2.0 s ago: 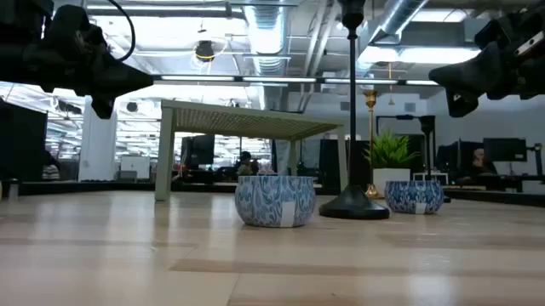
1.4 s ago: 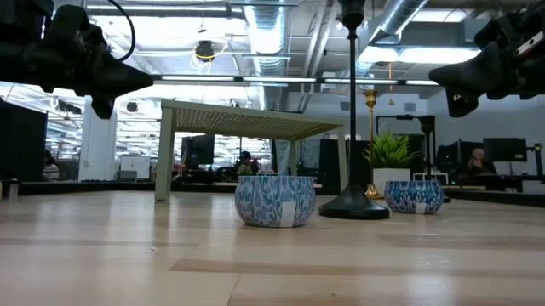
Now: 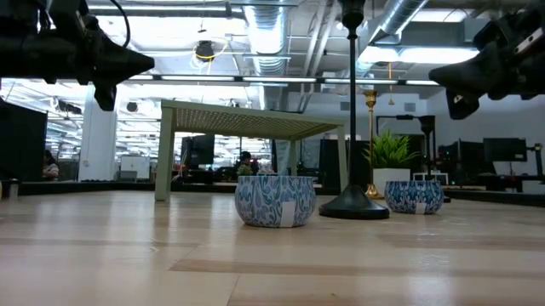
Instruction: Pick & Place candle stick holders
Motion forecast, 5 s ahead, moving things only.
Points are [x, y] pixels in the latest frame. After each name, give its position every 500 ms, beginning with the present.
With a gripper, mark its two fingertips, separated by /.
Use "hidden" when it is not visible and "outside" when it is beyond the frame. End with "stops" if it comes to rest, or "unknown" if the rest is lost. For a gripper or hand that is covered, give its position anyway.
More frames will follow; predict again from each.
robot's left gripper: [154, 66]/[154, 64] [147, 20]/[146, 18] outside outside outside [295, 2]/outside outside [296, 33]/[295, 7] [319, 55]/[320, 33] [339, 65]/[342, 42] [356, 62]/[362, 39]
robot's right gripper: [430, 76]/[430, 76] [430, 61]/[430, 61] [440, 6]/[440, 6] [440, 0]/[440, 0] [438, 7]/[438, 7] [438, 6]/[438, 6] [438, 8]/[438, 8] [437, 12]/[437, 12] [436, 15]/[436, 15] [436, 16]/[436, 16] [439, 12]/[439, 12]

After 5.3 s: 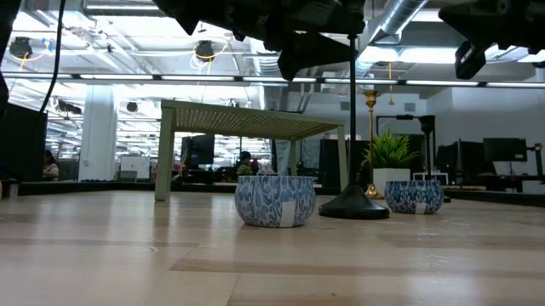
tall black candlestick holder: [353, 109] [353, 109] [351, 103] [348, 76] [277, 9] [196, 31] [196, 44] [195, 58] [195, 71] stops
robot's left gripper: [359, 55]/[364, 30] [365, 56]/[371, 32] [367, 47]/[370, 38] [361, 11]/[361, 8] outside outside [207, 23]/[209, 22] [201, 35]/[202, 34] [204, 43]/[205, 42] stops
robot's right gripper: [439, 14]/[439, 14] [439, 15]/[439, 15] [438, 20]/[438, 20] [438, 19]/[438, 19] [438, 20]/[438, 20] [431, 29]/[431, 29] [430, 31]/[430, 31] stops

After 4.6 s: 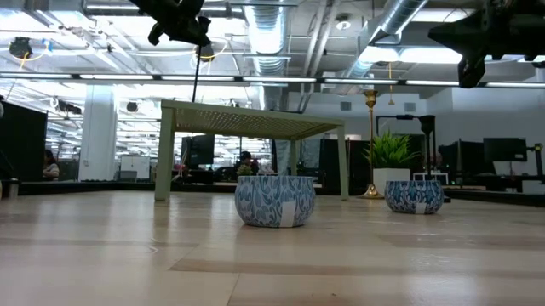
robot's left gripper: [205, 40]/[206, 39] [205, 40]/[206, 39] [190, 35]/[191, 34] [197, 43]/[199, 42] [197, 46]/[202, 41] [178, 44]/[191, 34] [163, 23]/[174, 11] [162, 16]/[172, 3] stops
robot's right gripper: [429, 34]/[429, 34] [429, 34]/[429, 34] [429, 33]/[429, 33] [429, 34]/[429, 34] [429, 34]/[429, 34] outside/[433, 8] [408, 29]/[419, 34] [420, 73]/[439, 79] [436, 113]/[458, 117] [431, 142]/[454, 146] [426, 144]/[447, 147]

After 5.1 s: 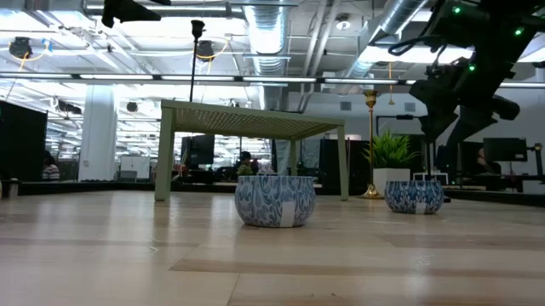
robot's right gripper: [426, 144]/[447, 146] [416, 150]/[436, 150] [405, 154]/[424, 153] [412, 169]/[415, 169] [417, 166]/[417, 166] [419, 143]/[422, 145] [412, 152]/[431, 158] [410, 152]/[430, 155] [407, 151]/[427, 153] [408, 151]/[429, 153] [412, 146]/[434, 147]

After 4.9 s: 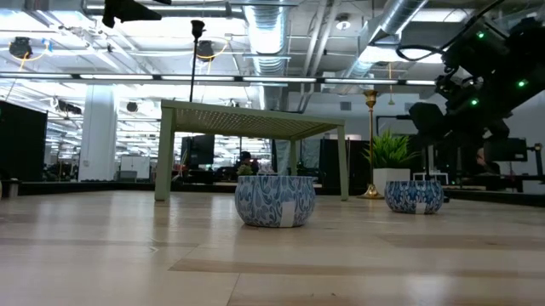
short black candlestick holder: [428, 160] [424, 159] [420, 158] [394, 123] [336, 68] [286, 57] [241, 75] [242, 82] [238, 89] stops
robot's right gripper: [413, 147]/[435, 149] [410, 149]/[426, 149] [415, 152]/[416, 152] [410, 109]/[410, 109] [344, 35]/[344, 35] [262, 49]/[262, 49] [235, 65]/[235, 65] [234, 74]/[234, 74] [231, 82]/[231, 82] stops

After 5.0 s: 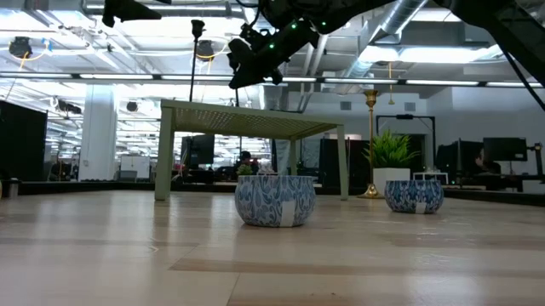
robot's left gripper: [163, 15]/[172, 1] [163, 15]/[172, 1] [163, 15]/[172, 1] [163, 15]/[172, 1] [163, 14]/outside [162, 23]/outside outside outside outside outside outside
robot's right gripper: [229, 86]/[229, 86] [226, 83]/[230, 84] [223, 81]/[232, 85] [229, 79]/[239, 84] [266, 69]/[274, 75] outside outside outside outside outside outside

